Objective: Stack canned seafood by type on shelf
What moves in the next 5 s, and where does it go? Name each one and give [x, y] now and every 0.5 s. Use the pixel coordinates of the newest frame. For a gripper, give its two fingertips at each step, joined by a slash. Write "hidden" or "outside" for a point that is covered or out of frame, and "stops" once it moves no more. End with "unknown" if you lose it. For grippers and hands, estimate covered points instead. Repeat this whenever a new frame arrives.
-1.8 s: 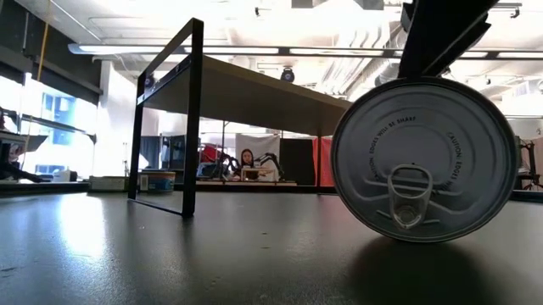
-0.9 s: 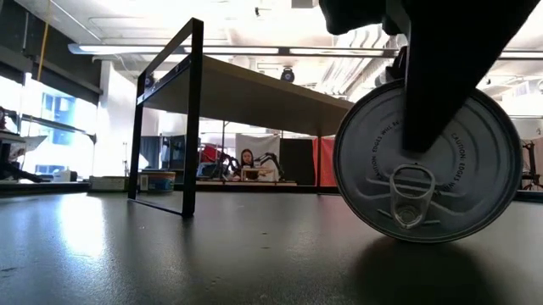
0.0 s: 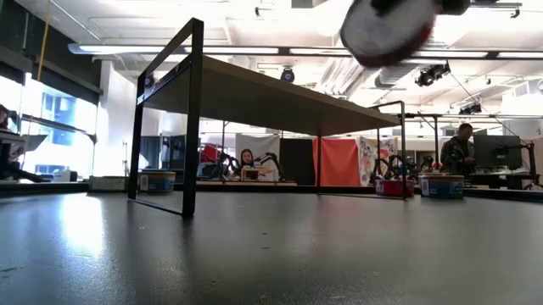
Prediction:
red seafood can: [389, 25] [368, 44] [348, 63] [328, 82] [324, 86] [322, 88] [322, 88] [322, 88] [320, 88] [321, 88] [327, 87]
right gripper: [373, 7]/[378, 15] [357, 29]/[364, 39] [340, 51]/[349, 63] [323, 74]/[334, 87] [322, 77]/[329, 94] [321, 78]/[327, 96] [320, 78]/[327, 96] [318, 79]/[333, 97] [312, 79]/[333, 97] [312, 79]/[334, 98] [319, 79]/[339, 98]

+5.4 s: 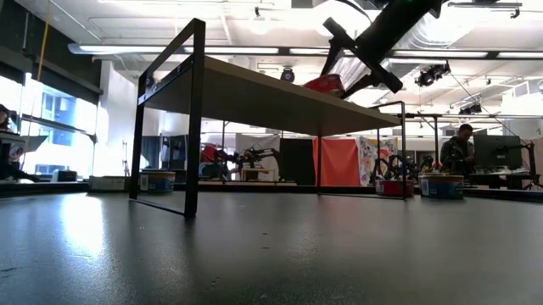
right gripper: [319, 79]/[340, 99] [322, 79]/[342, 100] [322, 77]/[343, 96] [338, 70]/[359, 86] [388, 58]/[404, 74] [437, 46]/[450, 63] [465, 38]/[478, 55] [427, 67]/[432, 67] [388, 112]/[393, 111] [390, 158]/[398, 158] [396, 179]/[404, 179]

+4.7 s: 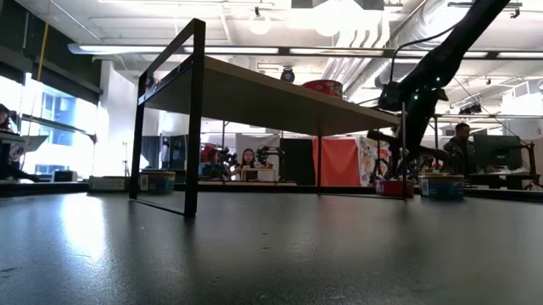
red seafood can: [322, 91] [322, 91] [322, 91] [322, 91] [322, 91] [322, 91] [321, 90] [317, 86] [314, 82] stops
red seafood can: [395, 188] [399, 188] [412, 189] [427, 189] [447, 190] [468, 191] [484, 192] [480, 192] [477, 192] [476, 192] [484, 193]
blue seafood can: [442, 186] [445, 187] [458, 188] [476, 188] [502, 189] [523, 189] [537, 190] stops
wooden shelf with black frame: [266, 112] [266, 112] [266, 112] [266, 112] [266, 112] [266, 112] [264, 111] [258, 108] [252, 105] [248, 103] [248, 103]
right gripper: [391, 177]/[400, 176] [400, 179]/[407, 179] [412, 180]/[418, 180] [426, 180]/[433, 180] [447, 180]/[454, 180] [470, 180]/[476, 180] [488, 180]/[494, 180] [486, 180]/[494, 180] [485, 180]/[493, 180] [486, 180]/[494, 180] [496, 180]/[503, 180]

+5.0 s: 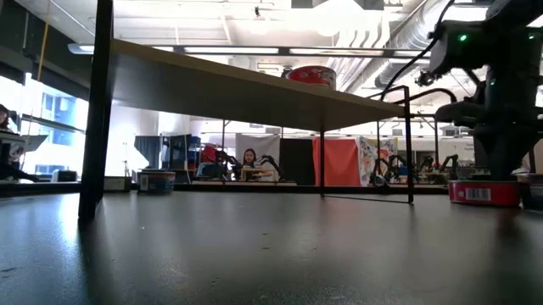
red seafood can: [484, 193] [484, 193] [484, 193] [484, 193] [473, 194] [489, 198] [505, 202] [500, 206] [481, 209] stops
right gripper: [496, 180]/[503, 180] [484, 175]/[489, 176] [475, 175]/[480, 176] [482, 180]/[490, 180] [475, 180]/[485, 181] [482, 179]/[495, 181] [489, 178]/[504, 180] outside outside outside [533, 180]/[541, 195]
left gripper: outside outside outside outside outside outside outside outside outside [417, 161]/[428, 156] [411, 172]/[420, 168]

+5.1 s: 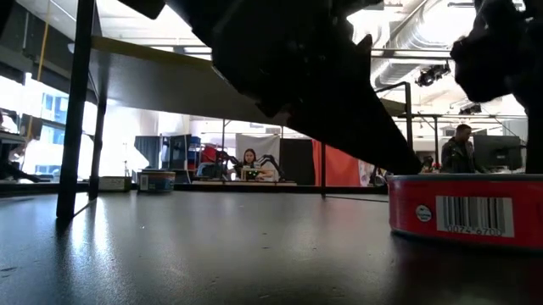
red seafood can: [477, 210] [469, 207] [462, 194] [468, 172] [479, 161] [493, 162] [495, 163] [479, 163] hidden [309, 28] [307, 37]
right gripper: [533, 180]/[541, 195] [510, 186]/[541, 197] [491, 169]/[541, 178] outside outside [473, 59]/[541, 47] [443, 131]/[541, 110] [454, 161]/[515, 168] outside [306, 23]/[311, 35] [305, 32]/[310, 44]
left gripper: [409, 175]/[418, 171] [414, 176]/[423, 173] [415, 177]/[425, 173] [362, 200]/[372, 196] [312, 223]/[322, 219] outside outside outside outside outside outside

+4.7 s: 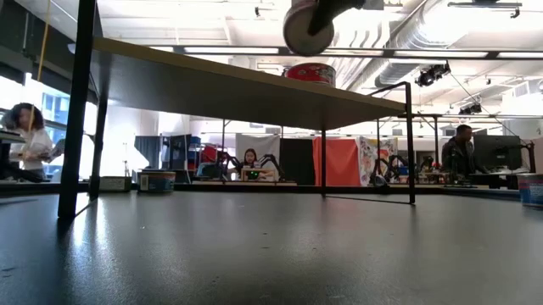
red seafood can: [309, 28] [306, 43] [305, 53] [306, 55] [307, 54] [310, 55] stops
right gripper: [306, 23]/[311, 35] [305, 39]/[309, 51] [305, 49]/[309, 62] [310, 51]/[313, 66] [311, 50]/[314, 66] [316, 48]/[321, 68] [317, 46]/[321, 66] [317, 43]/[321, 64] [317, 41]/[320, 61] [317, 41]/[318, 59] [317, 36]/[318, 52]

